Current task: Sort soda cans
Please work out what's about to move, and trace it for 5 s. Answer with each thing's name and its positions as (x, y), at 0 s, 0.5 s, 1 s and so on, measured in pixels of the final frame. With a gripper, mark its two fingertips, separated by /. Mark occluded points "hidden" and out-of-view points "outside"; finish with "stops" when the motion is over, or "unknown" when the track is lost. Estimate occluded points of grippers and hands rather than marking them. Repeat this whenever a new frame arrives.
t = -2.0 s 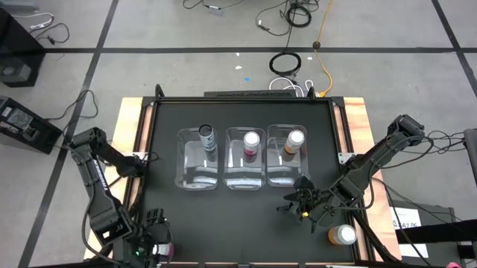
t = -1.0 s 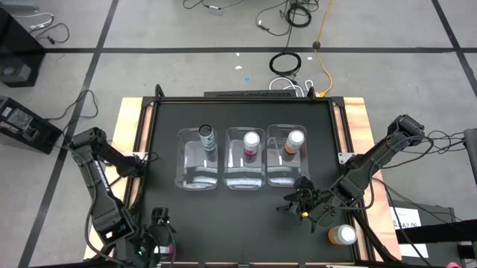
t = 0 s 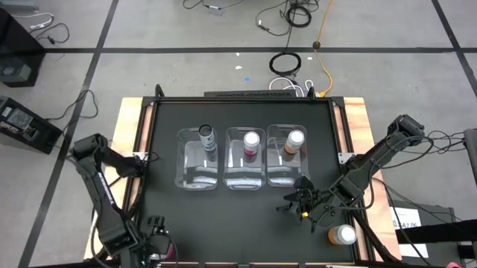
pink bottle with white cap: (161, 252) hidden hidden hidden hidden hidden (189, 235) (218, 208) (237, 165) (240, 147) (238, 145)
robot's left gripper: (165, 243)/(159, 264) (164, 244)/(159, 265) (165, 241)/(161, 261) (165, 237)/(161, 257) (165, 239)/(162, 256) (174, 233)/(173, 250) (190, 225)/(191, 242) (218, 200)/(221, 216) (235, 147)/(239, 161) (238, 139)/(240, 152) (240, 139)/(240, 152)
robot's right gripper: (276, 209)/(283, 199) (276, 209)/(283, 199) (276, 209)/(283, 199) (276, 209)/(283, 199) (276, 209)/(283, 199) (277, 209)/(283, 198) (276, 211)/(283, 200) (278, 231)/(284, 219) (276, 238)/(281, 226) (274, 232)/(280, 221) (271, 227)/(278, 217)

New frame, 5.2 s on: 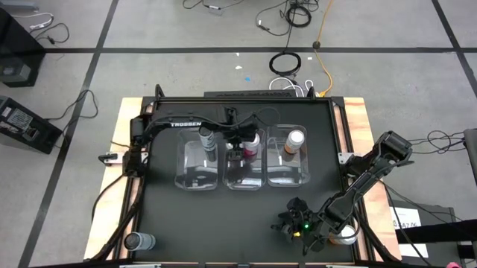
robot's left gripper: (242, 138)/(241, 151) (244, 136)/(242, 149) (245, 135)/(244, 149) (243, 132)/(243, 148) (244, 128)/(244, 145) (230, 133)/(236, 150) (220, 170)/(230, 189) (198, 214)/(209, 234) (180, 214)/(193, 231) (150, 189)/(165, 200) (141, 191)/(153, 204)
robot's right gripper: (270, 226)/(277, 217) (270, 226)/(277, 217) (270, 226)/(277, 217) (270, 226)/(277, 217) (270, 226)/(277, 217) (271, 229)/(278, 219) (274, 233)/(280, 221) (276, 228)/(283, 216) (272, 222)/(280, 211) (269, 217)/(278, 208) (266, 211)/(275, 204)

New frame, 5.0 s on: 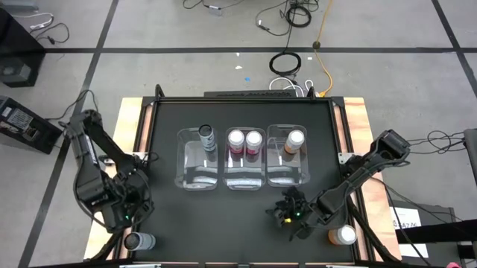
light blue can with black top: (140, 241) (140, 241) (140, 242) (139, 243) (140, 243) (140, 243) (142, 241) (147, 237) (161, 225) (177, 211) (189, 185)
robot's left gripper: (141, 191)/(153, 204) (137, 208)/(143, 227) (137, 220)/(143, 238) (134, 231)/(139, 249) (130, 238)/(134, 257) (130, 236)/(134, 256) (133, 232)/(136, 248) (138, 230)/(143, 245) (151, 216)/(158, 228) (165, 205)/(174, 216) (180, 180)/(187, 191)

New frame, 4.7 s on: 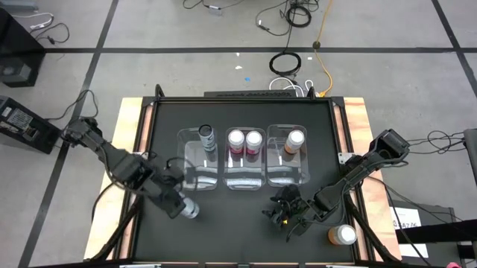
light blue can with black top: (185, 205) (192, 171) (189, 144) (194, 143) stops
robot's left gripper: (173, 196)/(181, 207) (182, 163)/(189, 173) (180, 139)/(188, 150) (187, 140)/(194, 151) (188, 130)/(195, 140) (187, 130)/(195, 139) (188, 131)/(196, 140) (187, 130)/(196, 141) (175, 128)/(185, 139) (176, 145)/(185, 156) (187, 173)/(194, 187)

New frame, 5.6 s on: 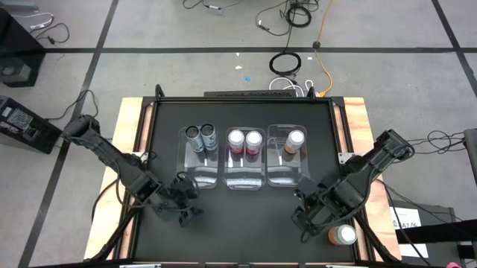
robot's left gripper: (198, 198)/(203, 212) (201, 198)/(206, 212) (206, 194)/(212, 206) (212, 189)/(219, 200) stops
robot's right gripper: (297, 212)/(309, 199) (326, 230)/(336, 215) (339, 238)/(347, 222) (345, 243)/(352, 227) (352, 245)/(356, 228) (350, 246)/(355, 229) (345, 244)/(350, 227) (343, 242)/(348, 222) (348, 245)/(353, 223) (349, 251)/(353, 229) (354, 250)/(357, 227)

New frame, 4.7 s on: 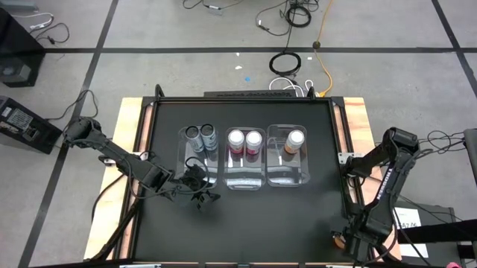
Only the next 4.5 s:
orange bottle with white cap: (347, 240) (347, 240) (346, 240) (340, 229) (317, 201) (292, 169) (282, 152) (276, 147) stops
robot's right gripper: (352, 250)/(355, 227) (353, 252)/(356, 229) (352, 249)/(355, 233) (350, 243)/(354, 227) (320, 212)/(326, 197) (296, 176)/(304, 163) (285, 160)/(292, 148) (277, 157)/(281, 144) (278, 148)/(279, 135) (277, 148)/(277, 133)

